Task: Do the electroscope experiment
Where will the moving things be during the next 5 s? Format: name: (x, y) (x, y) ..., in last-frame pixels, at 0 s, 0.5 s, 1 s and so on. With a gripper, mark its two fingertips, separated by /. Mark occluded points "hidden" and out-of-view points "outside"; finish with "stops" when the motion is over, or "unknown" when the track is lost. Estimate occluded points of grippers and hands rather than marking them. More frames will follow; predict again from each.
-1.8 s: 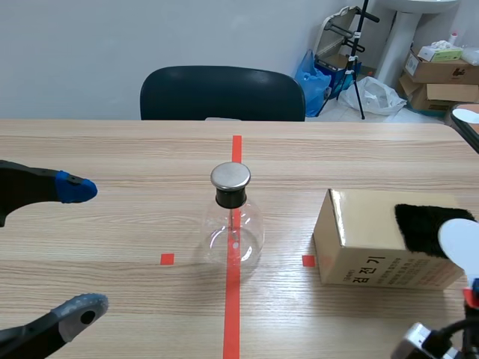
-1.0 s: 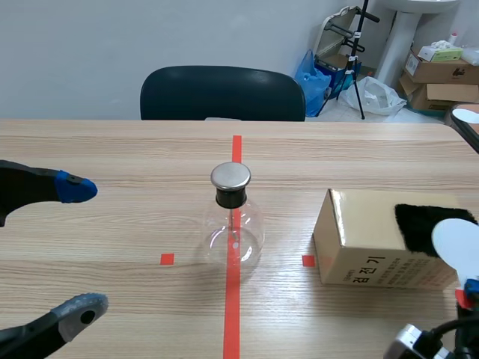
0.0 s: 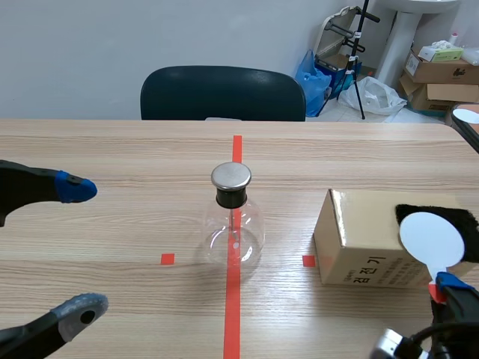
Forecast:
white disc paddle with red handle: (433, 252) (437, 250) (432, 232) (393, 160) (356, 137) (320, 150) (317, 162) (315, 162) stops
robot's left gripper: (95, 198)/(102, 296) (95, 198)/(102, 296) (95, 198)/(102, 296) (96, 200)/(102, 298) (139, 236)/(139, 236) (189, 255)/(189, 255) (187, 249)/(187, 249) (192, 246)/(192, 246) (191, 244)/(191, 244) stops
robot's right gripper: (447, 289)/(447, 288) (450, 289)/(450, 288) (452, 256)/(453, 255) (400, 188)/(401, 187) (359, 160)/(360, 159) (320, 185)/(321, 184) (322, 187)/(323, 186) (321, 187)/(321, 186) (320, 191)/(320, 190) (319, 187)/(319, 186) (319, 187)/(319, 186)

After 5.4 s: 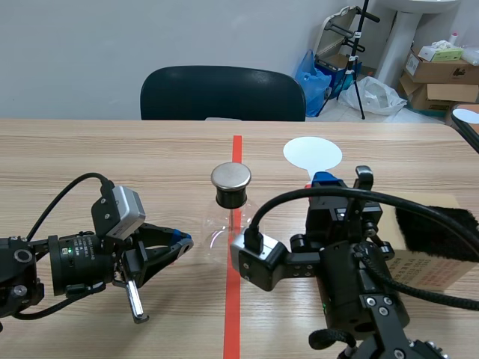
white disc paddle with red handle: (313, 163) (313, 163) (313, 163) (313, 163) (306, 164) (272, 169) (235, 179) (232, 180) (240, 178) (277, 168) (322, 165)
robot's right gripper: (319, 187)/(319, 186) (319, 187)/(319, 186) (319, 187)/(319, 186) (319, 187)/(319, 186) (319, 187)/(319, 186) (281, 193)/(281, 192) (249, 203)/(249, 202) (249, 204)/(249, 203) (249, 204)/(249, 203) (281, 193)/(281, 192) (340, 187)/(340, 186)

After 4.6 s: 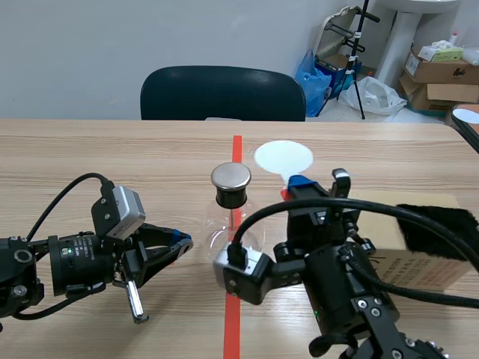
white disc paddle with red handle: (284, 166) (331, 164) (347, 164) (304, 165) (249, 176) (226, 182) (225, 183) (256, 177) (307, 167) (334, 163) (338, 163)
robot's right gripper: (293, 191)/(293, 190) (346, 187)/(346, 186) (352, 187)/(353, 186) (313, 188)/(313, 187) (259, 200)/(259, 199) (242, 207)/(242, 206) (242, 207)/(242, 206) (256, 201)/(256, 200) (313, 188)/(313, 187) (341, 186)/(341, 185) (342, 186)/(342, 185)

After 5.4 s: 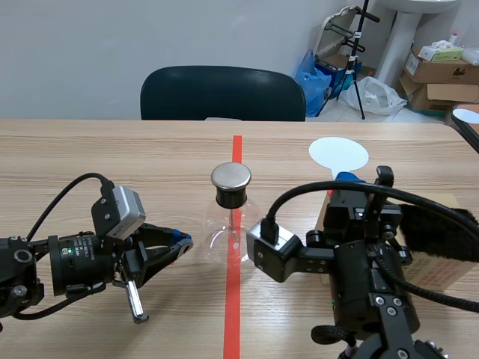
white disc paddle with red handle: (338, 163) (338, 163) (338, 163) (338, 163) (338, 163) (338, 163) (338, 163) (338, 163) (284, 166) (237, 178) (237, 178)
robot's right gripper: (342, 186)/(342, 185) (342, 186)/(342, 185) (342, 186)/(342, 185) (342, 186)/(342, 185) (342, 186)/(342, 185) (342, 186)/(342, 185) (342, 186)/(342, 185) (342, 186)/(342, 185) (293, 191)/(293, 190) (254, 202)/(254, 201) (254, 202)/(254, 201)

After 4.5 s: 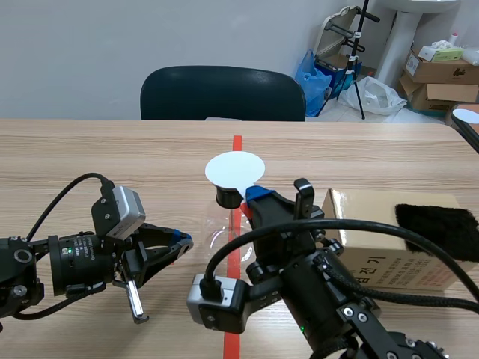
white disc paddle with red handle: (237, 178) (237, 178) (237, 178) (237, 178) (237, 178) (237, 178) (237, 178) (237, 178) (245, 176) (283, 170) (348, 164)
robot's right gripper: (254, 202)/(254, 201) (254, 202)/(254, 201) (254, 202)/(254, 201) (254, 202)/(254, 201) (254, 202)/(254, 201) (254, 202)/(254, 201) (254, 202)/(254, 201) (254, 202)/(254, 201) (254, 202)/(254, 201) (299, 189)/(299, 188) (351, 187)/(352, 186)

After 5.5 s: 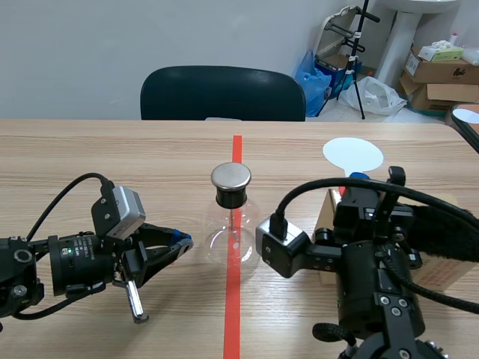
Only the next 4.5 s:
white disc paddle with red handle: (352, 164) (293, 165) (254, 174) (231, 181) (236, 179) (269, 174) (323, 168) (356, 164) (313, 165) (272, 168)
robot's right gripper: (353, 187)/(354, 186) (301, 189)/(301, 188) (255, 201)/(255, 200) (247, 204)/(247, 203) (247, 204)/(247, 203) (285, 192)/(285, 191) (341, 187)/(341, 186) (359, 187)/(360, 186) (317, 187)/(317, 186) (263, 198)/(263, 197)

